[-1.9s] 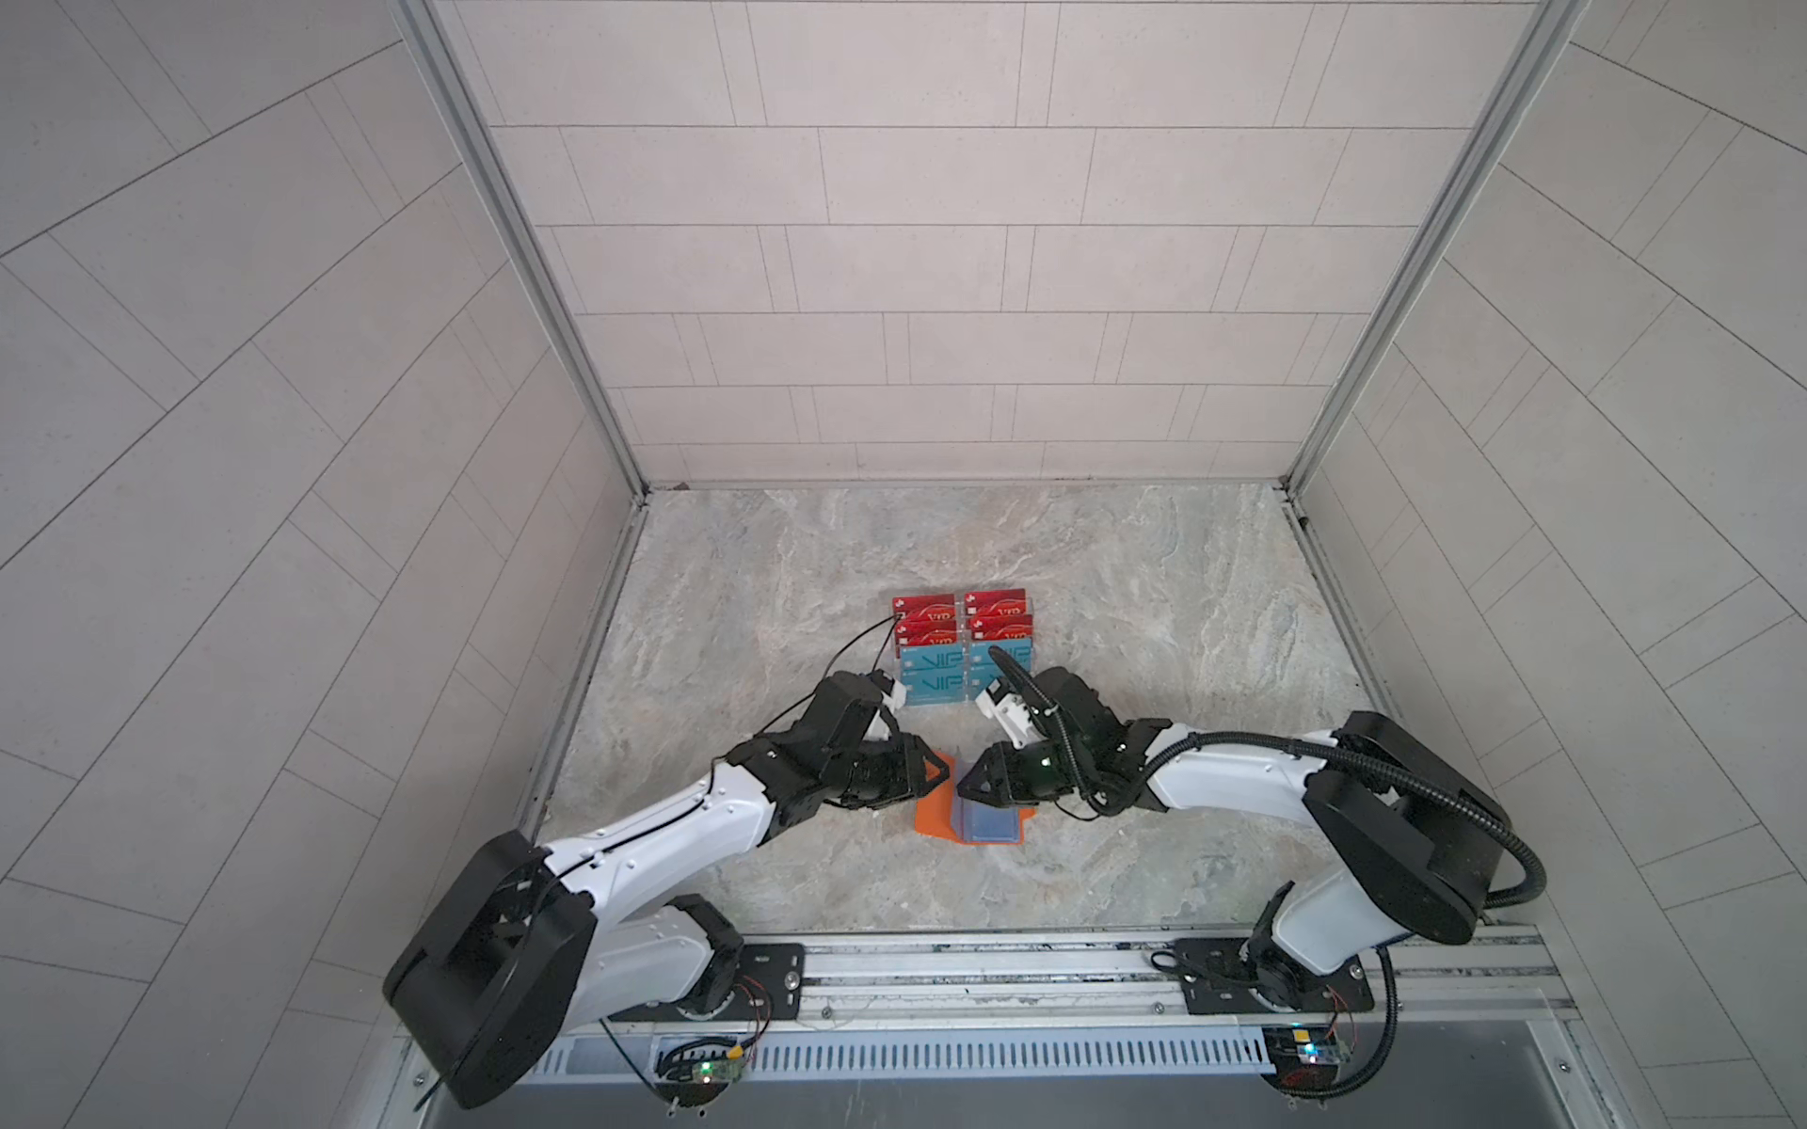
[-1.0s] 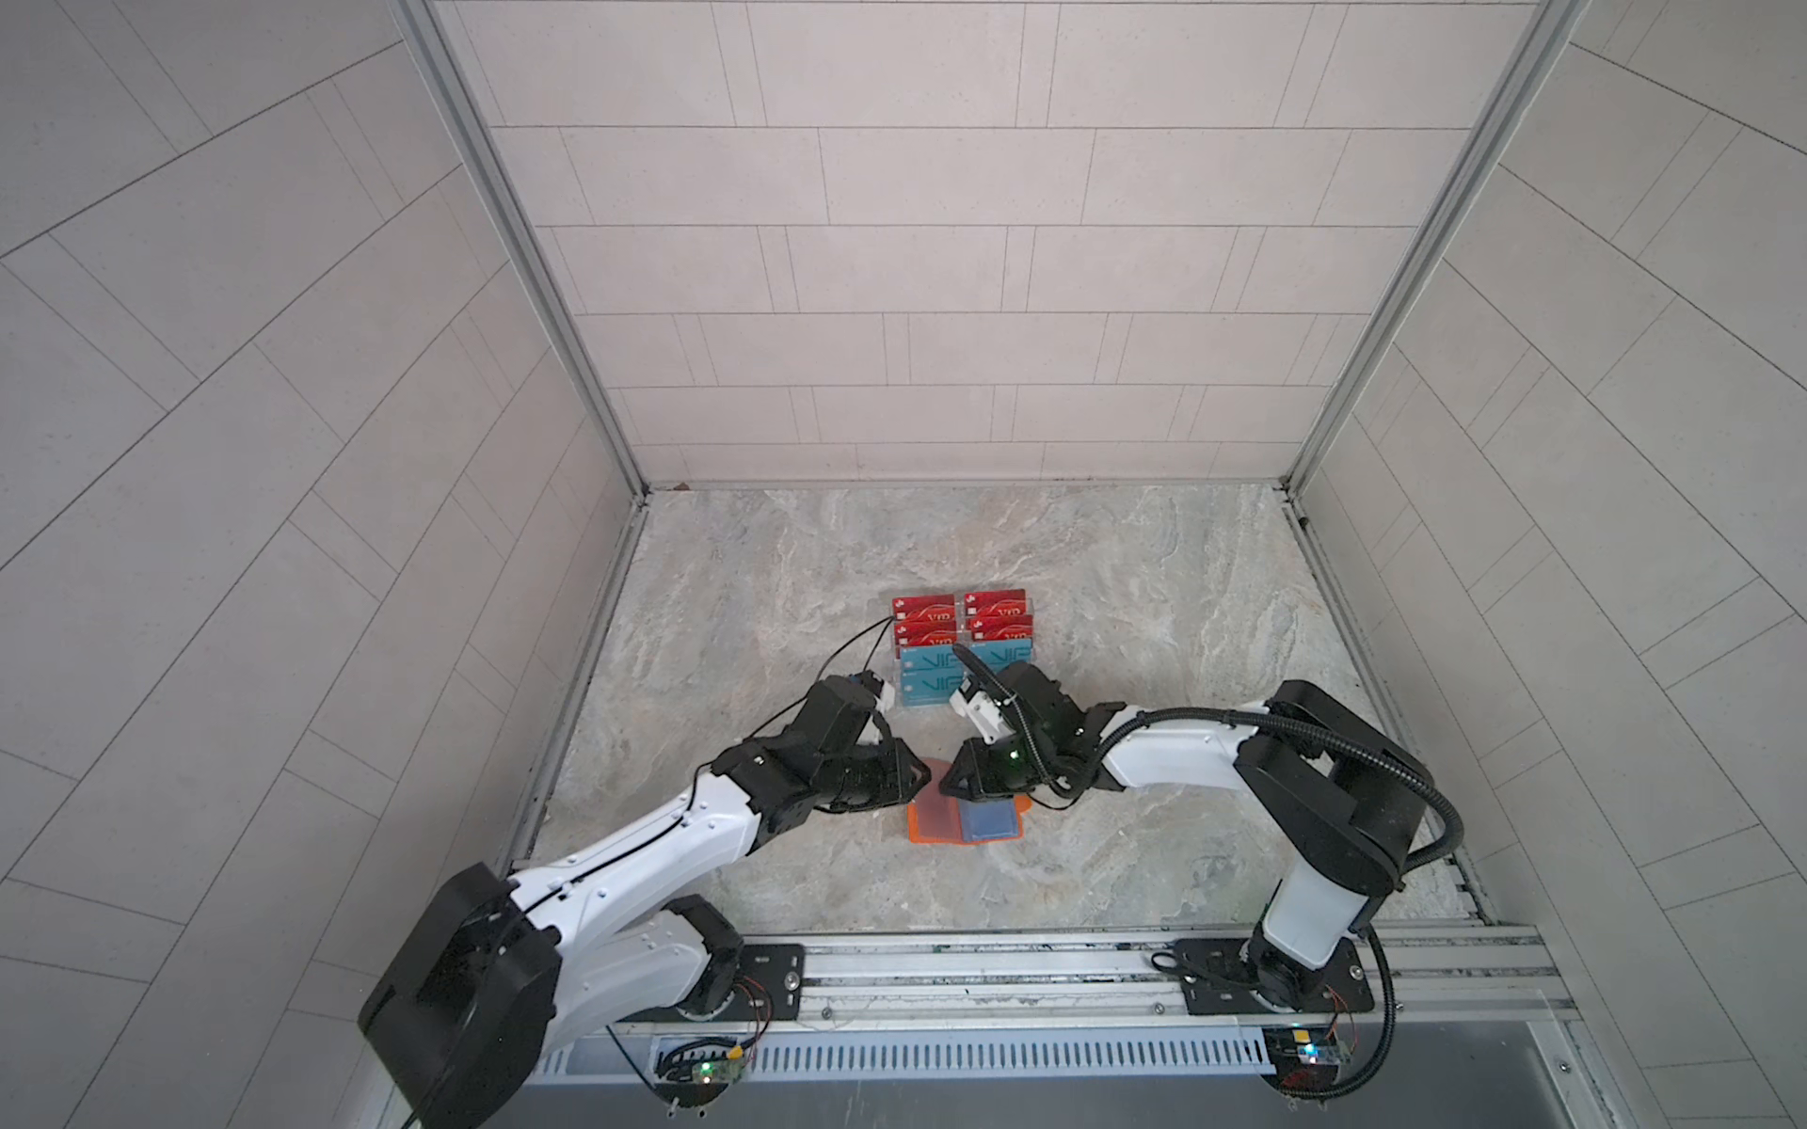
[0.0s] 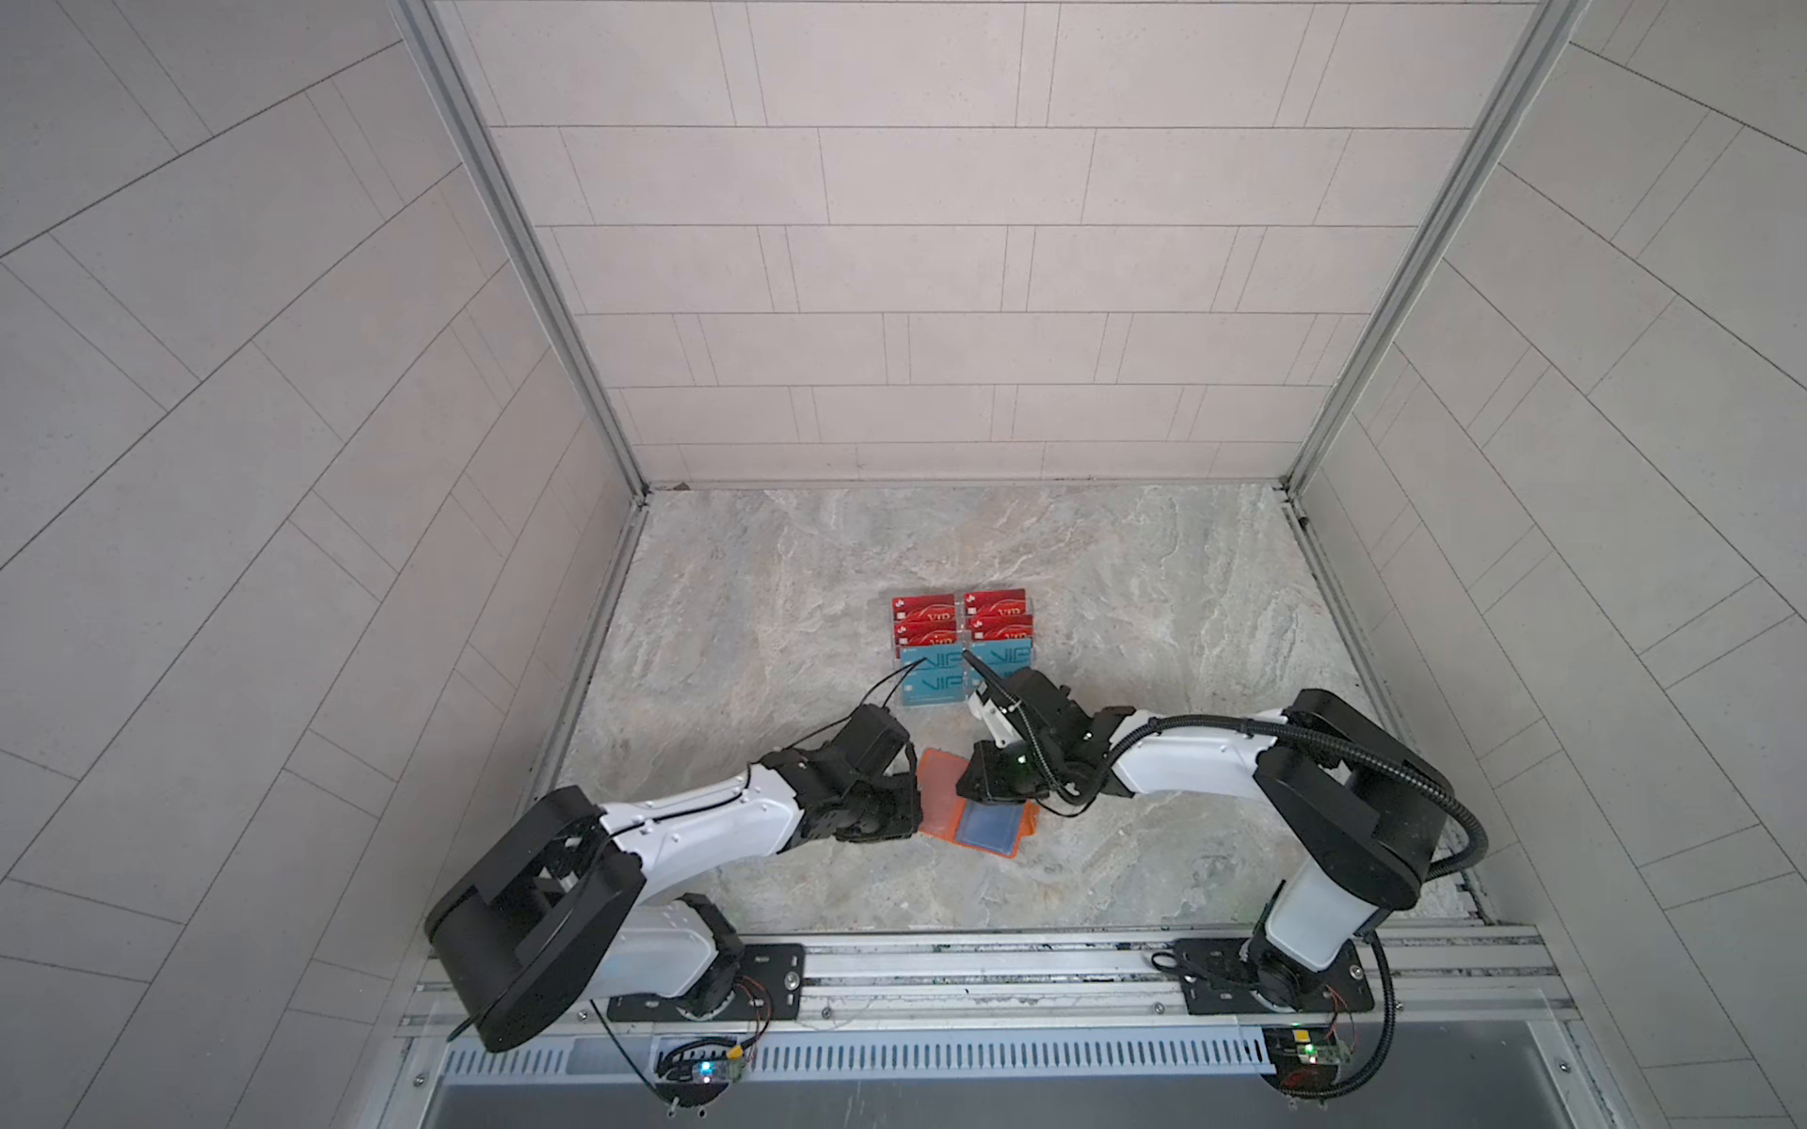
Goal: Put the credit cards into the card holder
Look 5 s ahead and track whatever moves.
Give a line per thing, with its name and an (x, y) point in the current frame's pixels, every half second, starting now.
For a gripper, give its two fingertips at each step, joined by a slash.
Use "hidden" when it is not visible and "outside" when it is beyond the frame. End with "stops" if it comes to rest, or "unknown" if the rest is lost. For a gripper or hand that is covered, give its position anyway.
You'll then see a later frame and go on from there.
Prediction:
right gripper: (954, 785)/(966, 796) (943, 782)/(954, 793) (941, 782)/(952, 793) (951, 722)/(967, 737) (963, 673)/(982, 690) (969, 663)/(989, 678) stops

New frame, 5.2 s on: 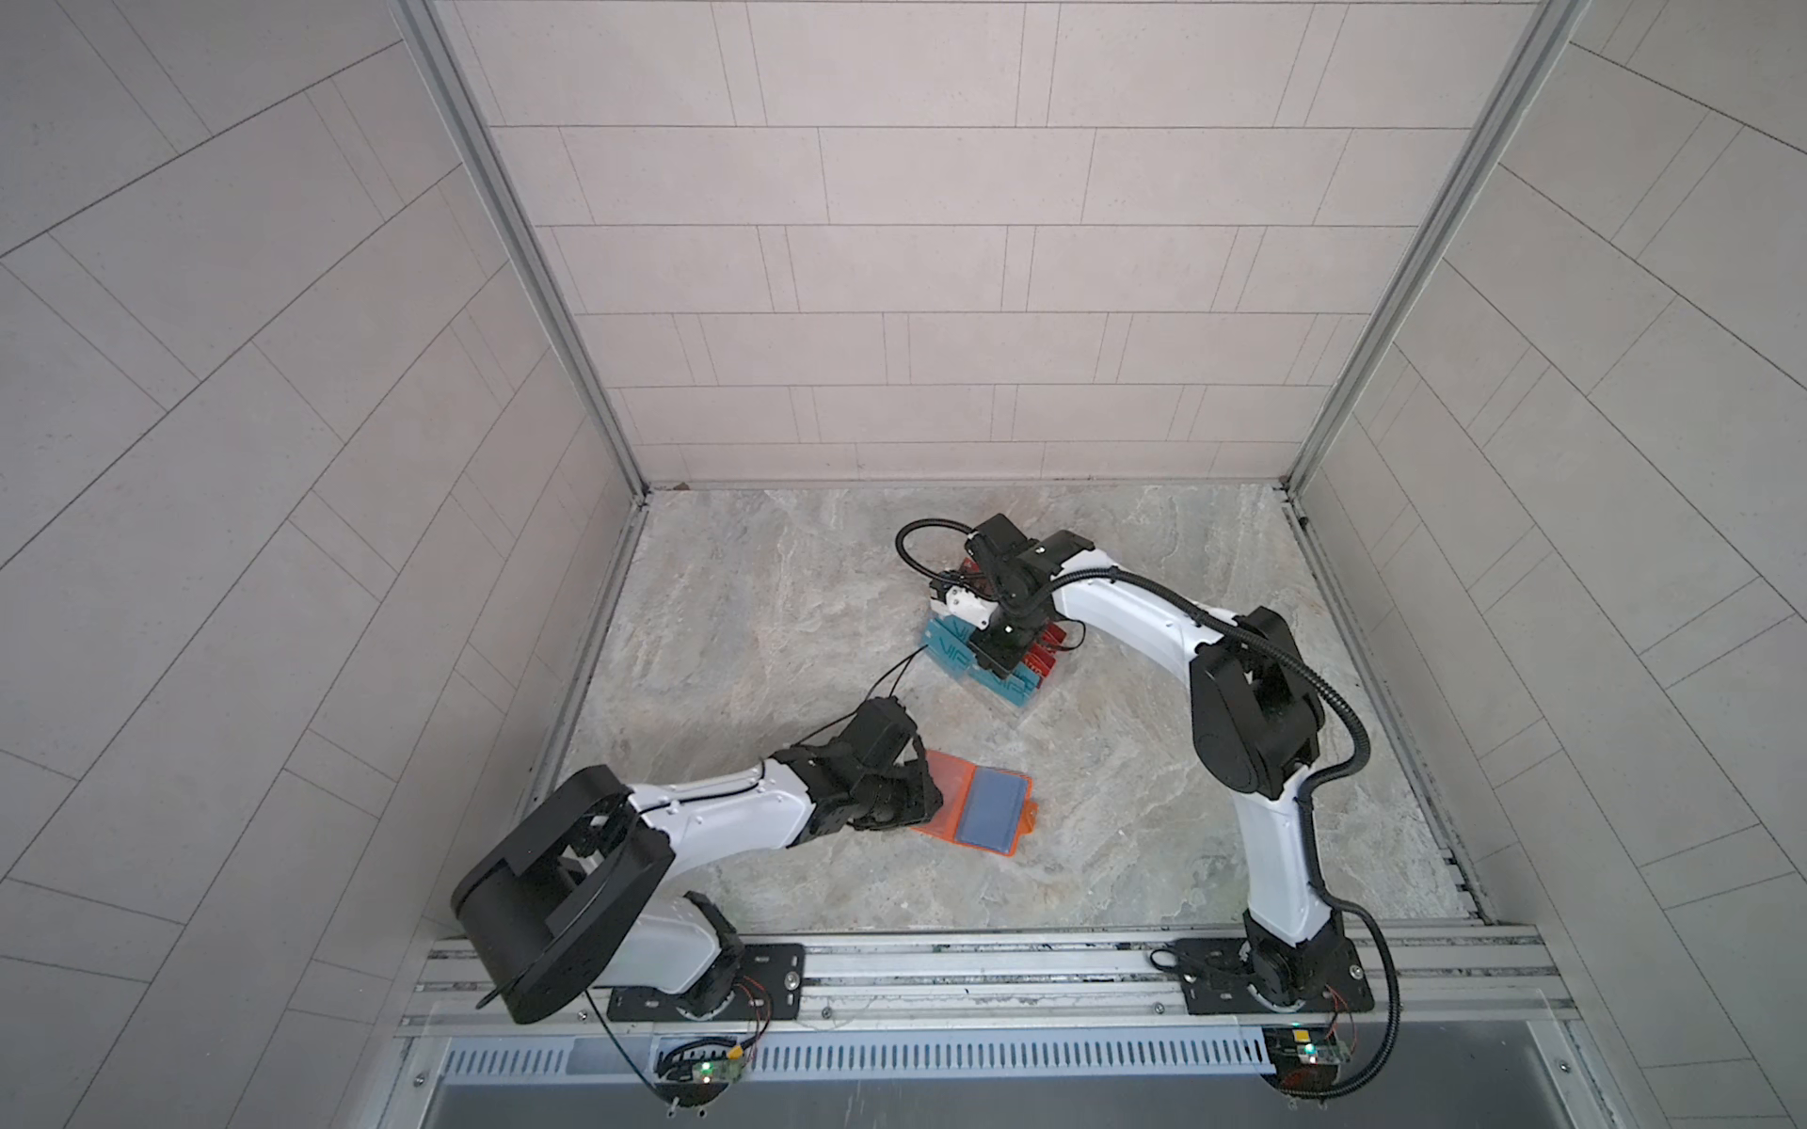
teal credit card: (1005, 675) (994, 686) (980, 700) (966, 762) (976, 798) (982, 821) (982, 820) (982, 818) (981, 813) (978, 808) (971, 803)
right gripper: (977, 655)/(994, 669) (977, 661)/(990, 674) (977, 669)/(985, 680) (963, 731)/(971, 742) (973, 767)/(981, 776) (980, 790)/(988, 799) (981, 790)/(989, 799) (982, 789)/(991, 798) (981, 784)/(990, 794) stops

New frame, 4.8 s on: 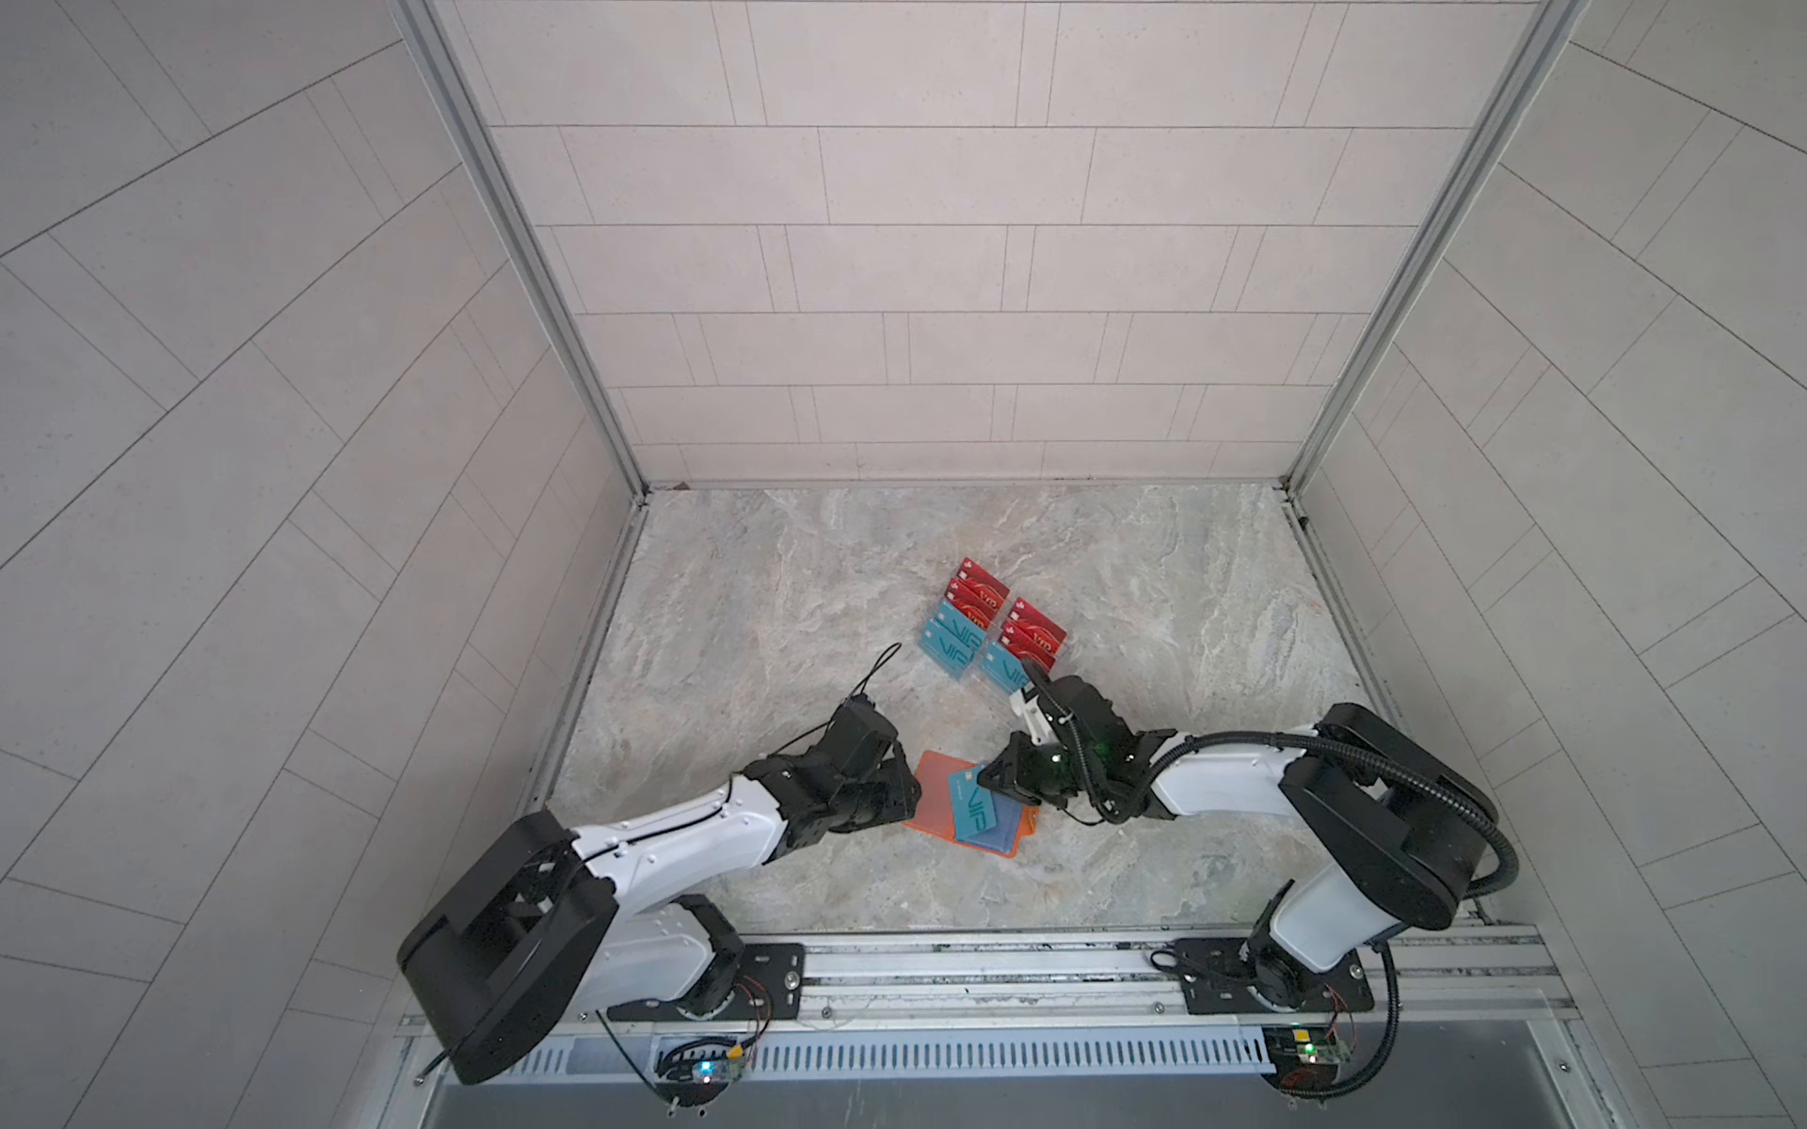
teal credit card: (974, 804) (968, 801) (969, 799) (974, 799) (978, 798) (970, 797) (966, 798) (963, 797) (952, 803) (943, 807) (923, 803)
left gripper: (920, 793)/(912, 810) (916, 791)/(908, 808) (920, 805)/(915, 822) (921, 808)/(916, 824) (923, 810)/(918, 824) (924, 810)/(918, 824) (927, 810)/(922, 824) (932, 811)/(926, 825) (925, 814)/(919, 828) (889, 819)/(881, 835) (884, 804)/(876, 823)
right gripper: (974, 773)/(982, 785) (971, 773)/(980, 784) (972, 771)/(980, 782) (977, 771)/(986, 782) (981, 770)/(990, 781) (972, 768)/(982, 780) (955, 771)/(968, 785) (954, 784)/(966, 798) (942, 793)/(956, 807) (935, 793)/(949, 807) (920, 785)/(934, 799)

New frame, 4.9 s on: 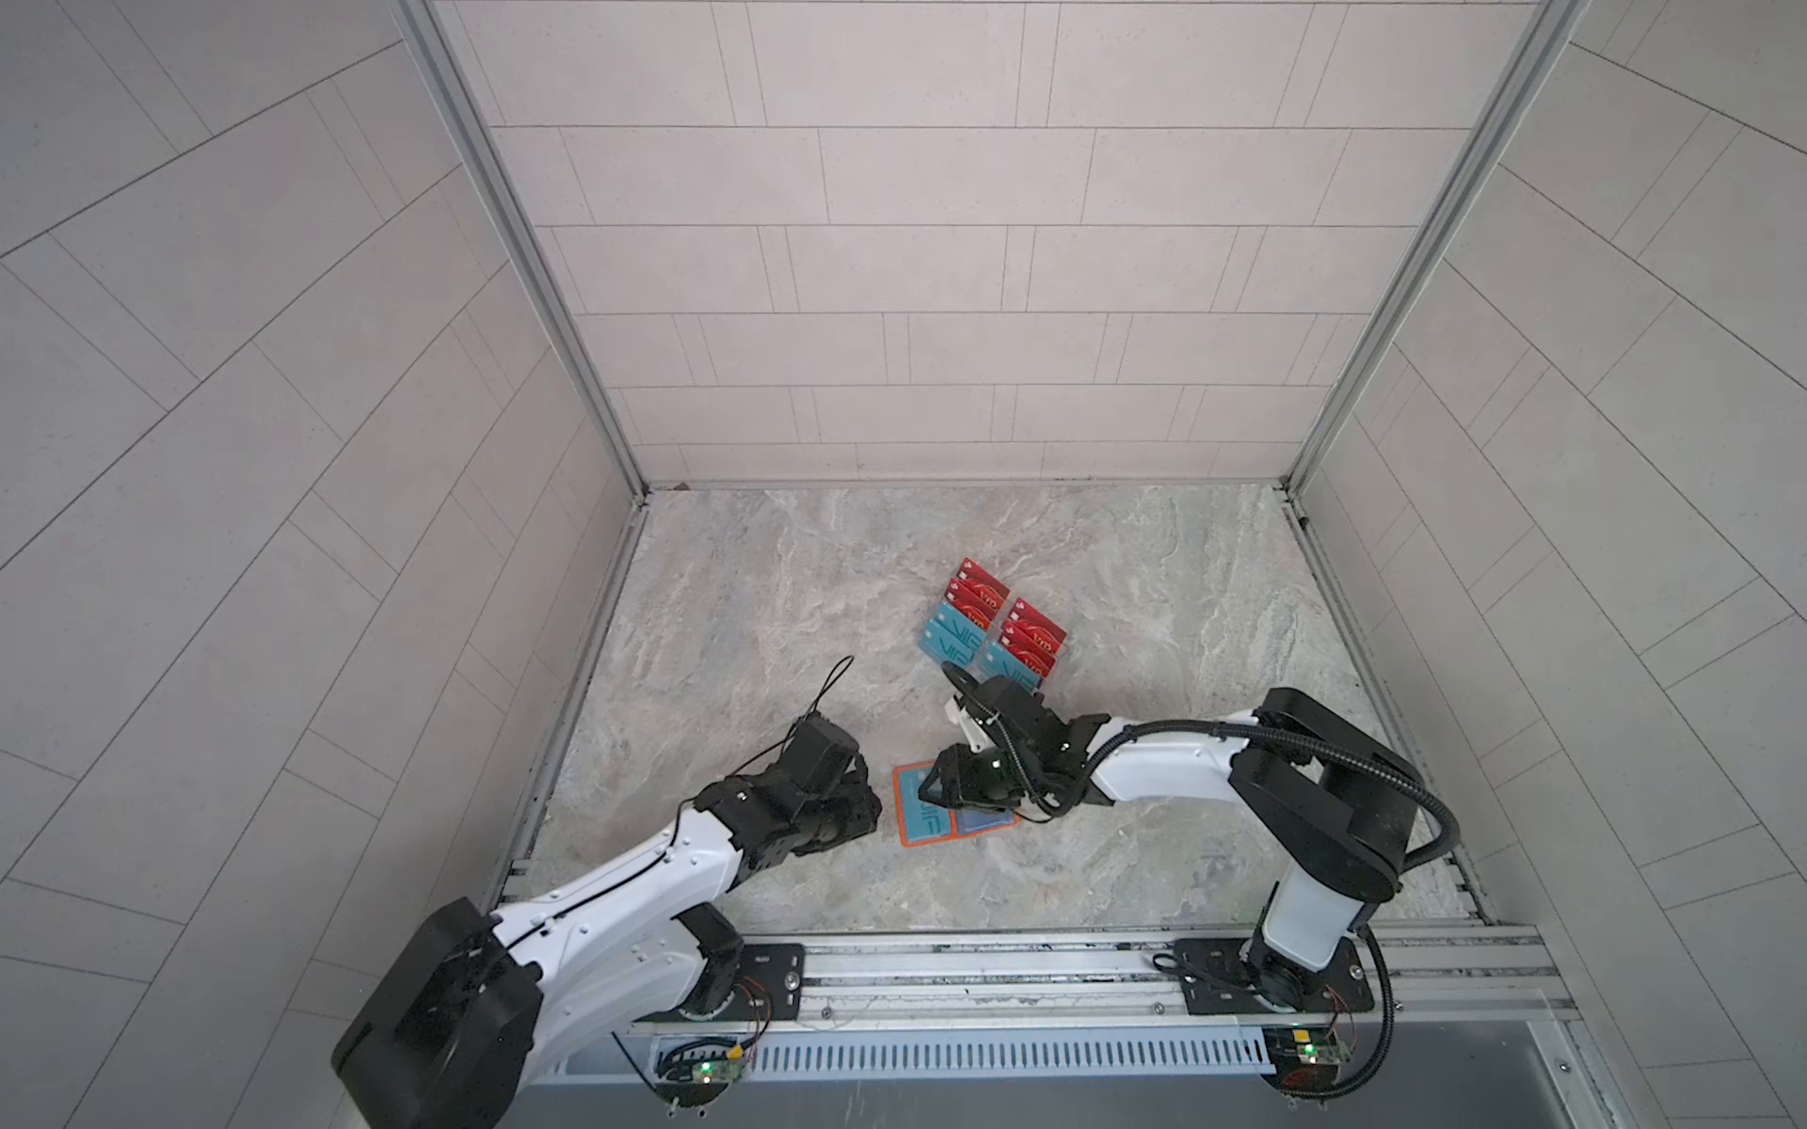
left gripper: (881, 807)/(872, 827) (897, 791)/(888, 809) (927, 774)/(917, 791) (961, 764)/(949, 780) (971, 769)/(957, 784) (976, 772)/(958, 788) (977, 777)/(951, 800) (977, 787)/(943, 813) (977, 790)/(943, 816) (976, 769)/(954, 790) (972, 775)/(954, 790)
right gripper: (918, 787)/(932, 802) (928, 773)/(942, 789) (951, 774)/(965, 790) (978, 787)/(989, 802) (981, 787)/(990, 802) (982, 787)/(991, 802) (982, 787)/(991, 802) (982, 787)/(991, 802) (982, 787)/(991, 802) (985, 786)/(993, 801) (995, 780)/(1006, 797)

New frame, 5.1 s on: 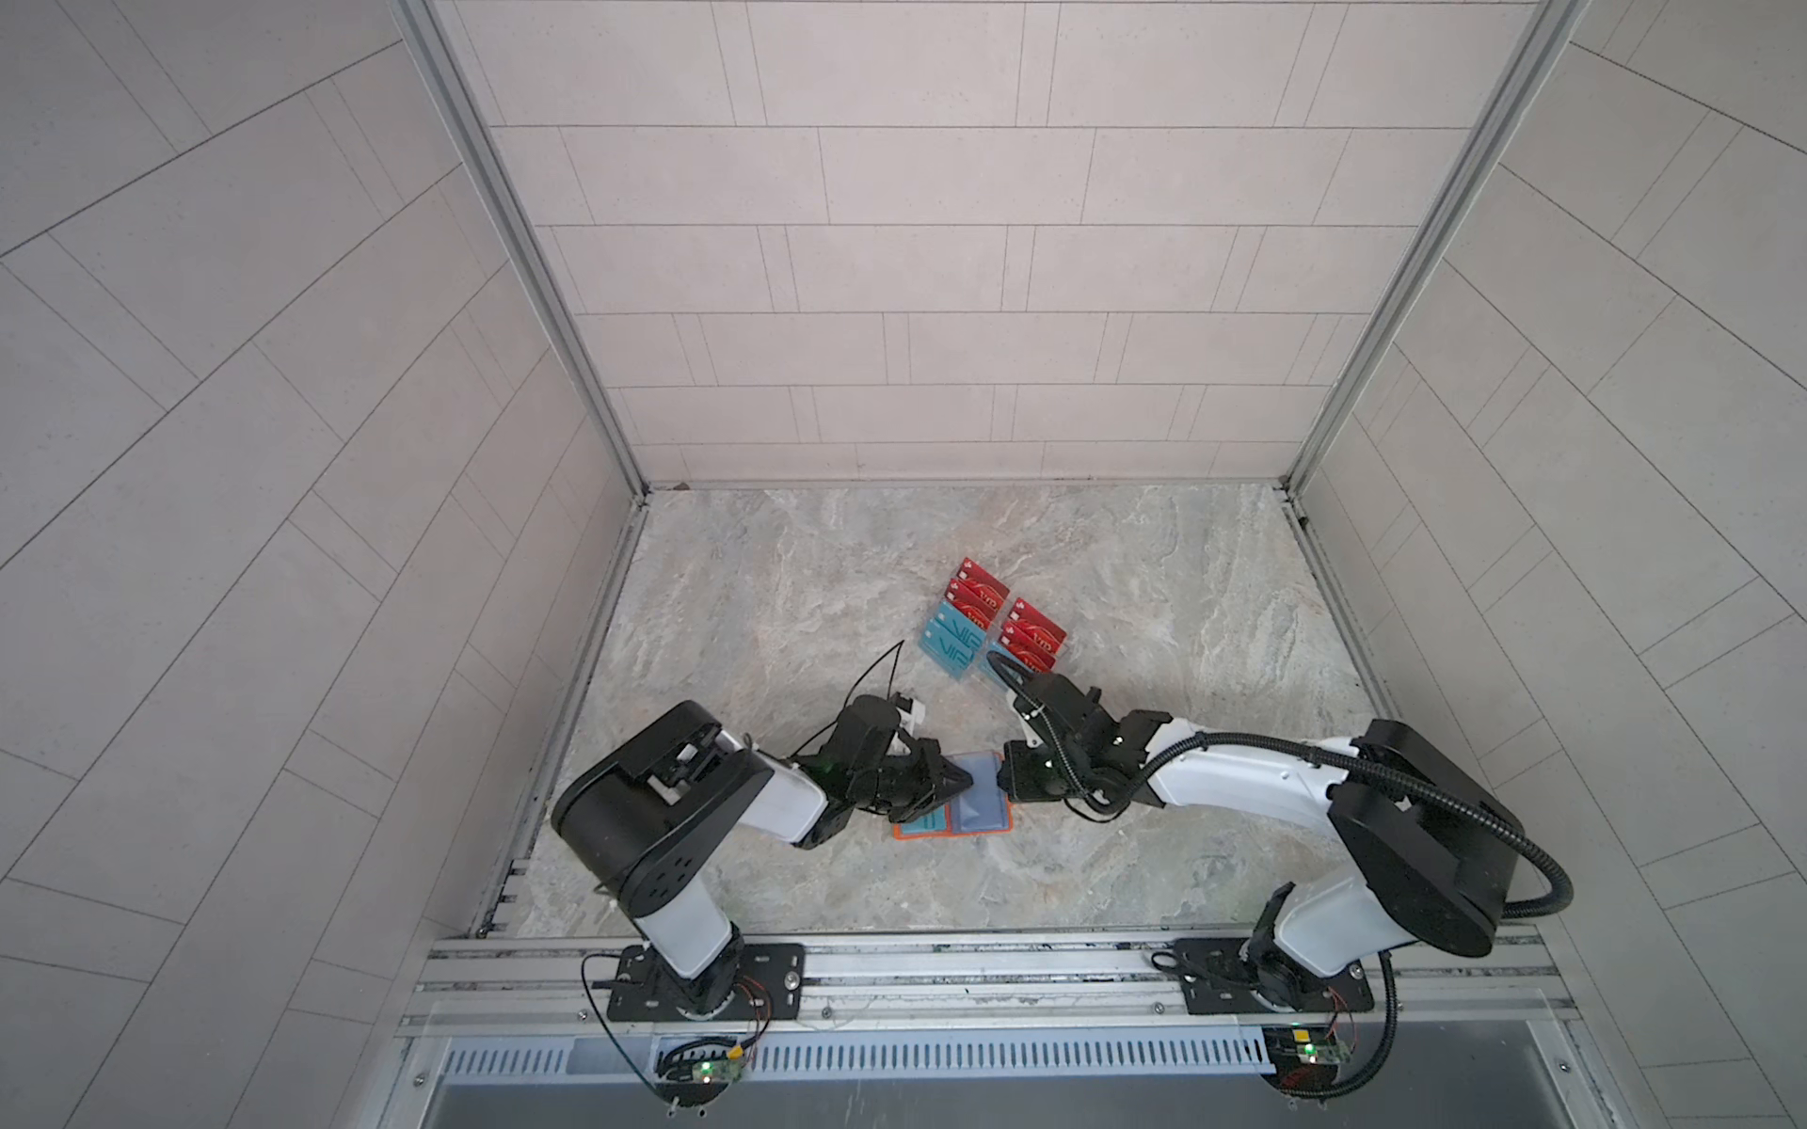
left gripper: (971, 776)/(954, 790) (968, 776)/(952, 790) (966, 782)/(949, 796) (968, 780)/(947, 798) (968, 779)/(941, 801) (942, 777)/(917, 798) (903, 773)/(887, 793) (909, 787)/(892, 802) (895, 773)/(881, 787) (917, 793)/(906, 810) (914, 805)/(905, 822)
right gripper: (997, 779)/(1008, 796) (999, 779)/(1011, 796) (985, 779)/(997, 796) (977, 781)/(988, 800) (972, 782)/(983, 802) (954, 790)/(967, 806) (926, 804)/(940, 813) (926, 804)/(940, 813) (923, 793)/(937, 804) (916, 733)/(931, 748) (913, 647)/(930, 664)

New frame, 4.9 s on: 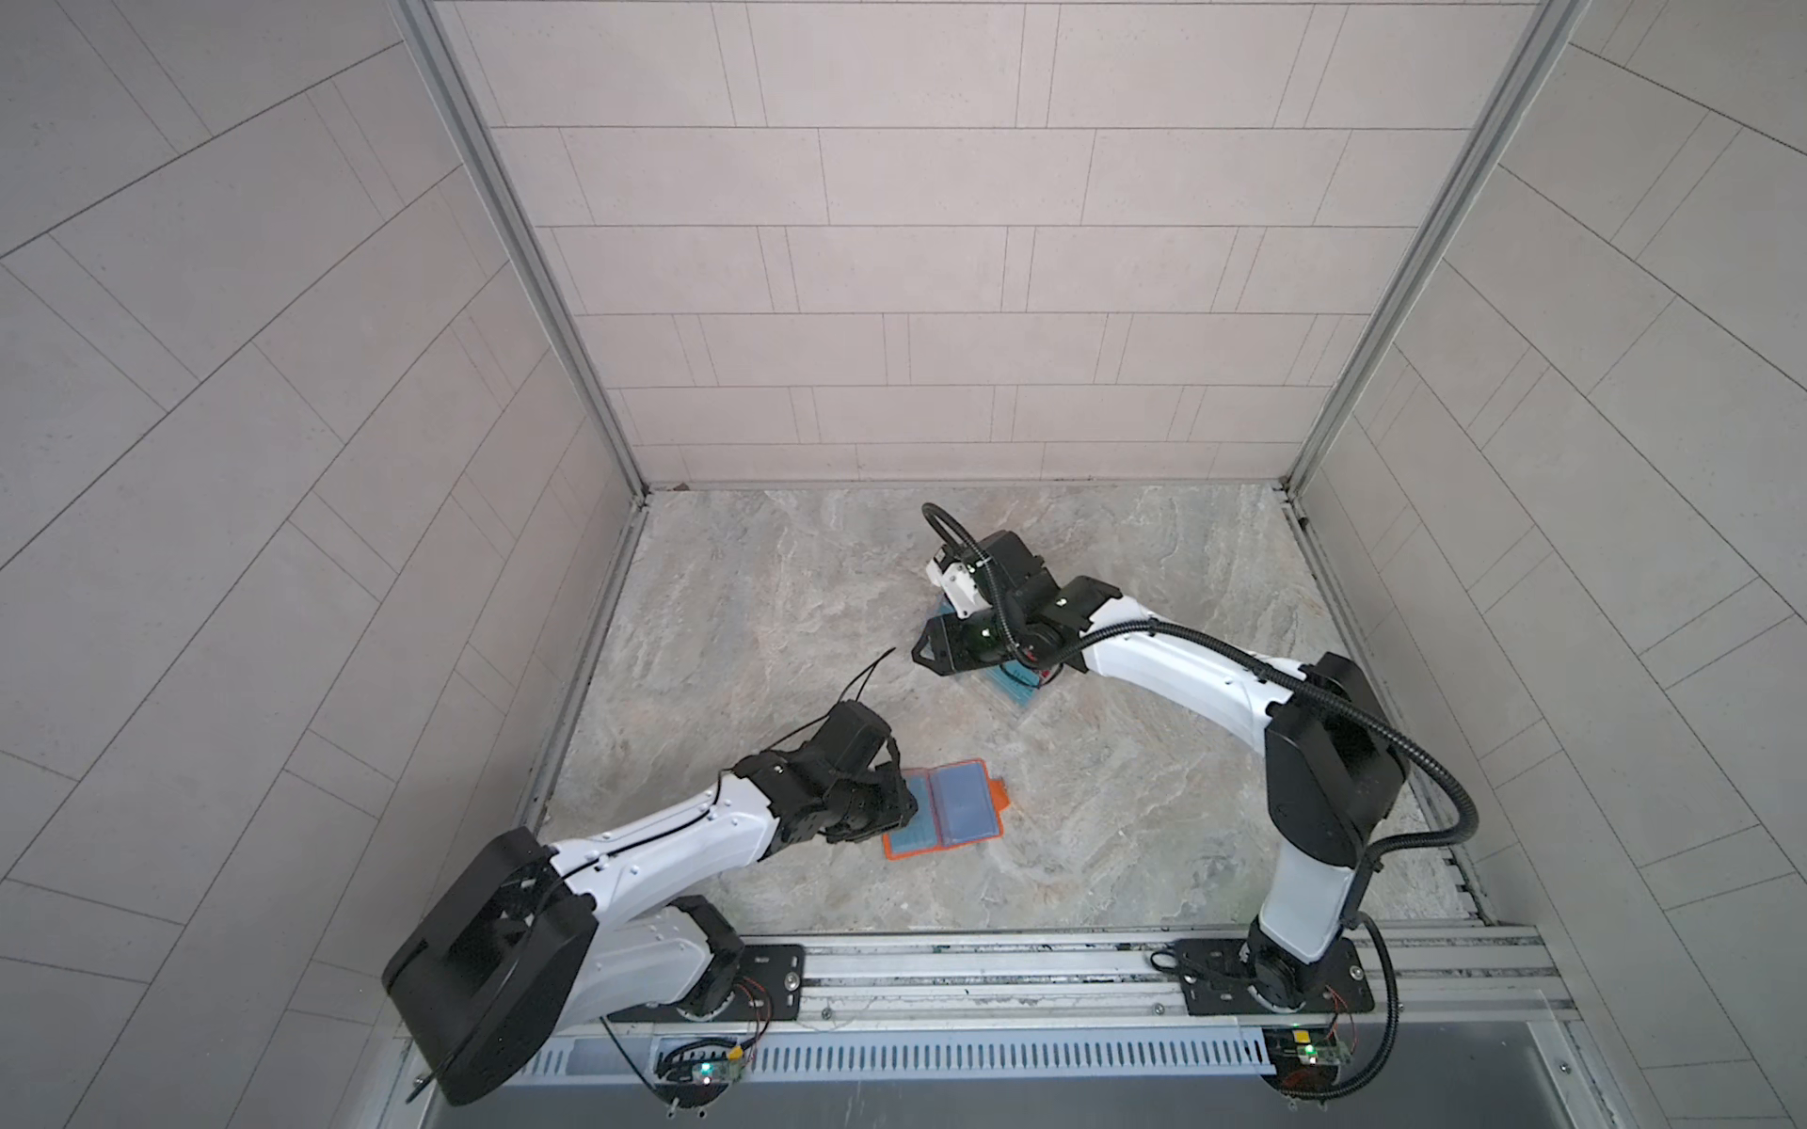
teal credit card: hidden (946, 649) (946, 649) (946, 652) (946, 652) (945, 649) (943, 649) (937, 646) (940, 644) (938, 643) (950, 746)
right gripper: (912, 652)/(929, 669) (918, 627)/(935, 644) (925, 624)/(942, 641) (924, 626)/(941, 643) (926, 631)/(943, 648) (923, 637)/(940, 654) (923, 635)/(940, 652) (920, 629)/(937, 646) (926, 621)/(943, 638) (933, 623)/(949, 639) (948, 726)/(961, 737)

